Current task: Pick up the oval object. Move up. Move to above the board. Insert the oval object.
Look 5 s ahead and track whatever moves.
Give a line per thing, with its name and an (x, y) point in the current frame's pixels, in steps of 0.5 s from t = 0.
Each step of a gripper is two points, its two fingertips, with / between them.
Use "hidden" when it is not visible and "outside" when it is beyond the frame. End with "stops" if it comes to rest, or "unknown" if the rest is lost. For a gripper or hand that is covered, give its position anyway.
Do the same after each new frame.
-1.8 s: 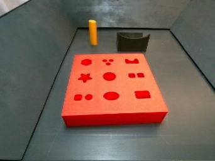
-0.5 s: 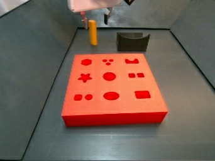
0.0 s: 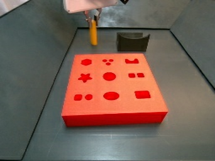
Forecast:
orange oval peg: (93, 33) (93, 32) (93, 31) (93, 23) (92, 13) (92, 5) (93, 0) (97, 0) (103, 0) (103, 6) (103, 13)
gripper: (98, 26)/(90, 28) (97, 25)/(89, 27) (98, 25)/(90, 27) (97, 14)/(89, 16) (98, 0)/(89, 1) outside outside outside outside outside outside

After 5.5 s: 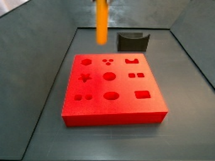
orange oval peg: (102, 20) (102, 39) (103, 55) (111, 74) (112, 78) (112, 79) (118, 77) (116, 76) (115, 76) (114, 77) (113, 79)
gripper: (113, 4)/(95, 2) (110, 31)/(96, 27) (110, 49)/(99, 42) (116, 70)/(105, 60) (117, 75)/(108, 64) (114, 77)/(110, 65) (116, 76)/(114, 63) (120, 75)/(118, 63) (115, 74)/(115, 62) (114, 77)/(114, 64) (114, 78)/(114, 66)

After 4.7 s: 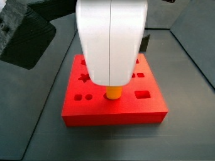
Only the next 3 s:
orange oval peg: (113, 79) (113, 79) (110, 80) (110, 88) (113, 90) (115, 84) (114, 82)
red board with shaped holes: (113, 86) (113, 86) (113, 86) (113, 87) (113, 84) (115, 82) (115, 81)
gripper: (114, 78)/(114, 66) (112, 79)/(113, 66) (111, 79)/(111, 66) (108, 89)/(109, 77) (111, 86)/(113, 73) (112, 85)/(116, 74) (109, 87)/(112, 77)

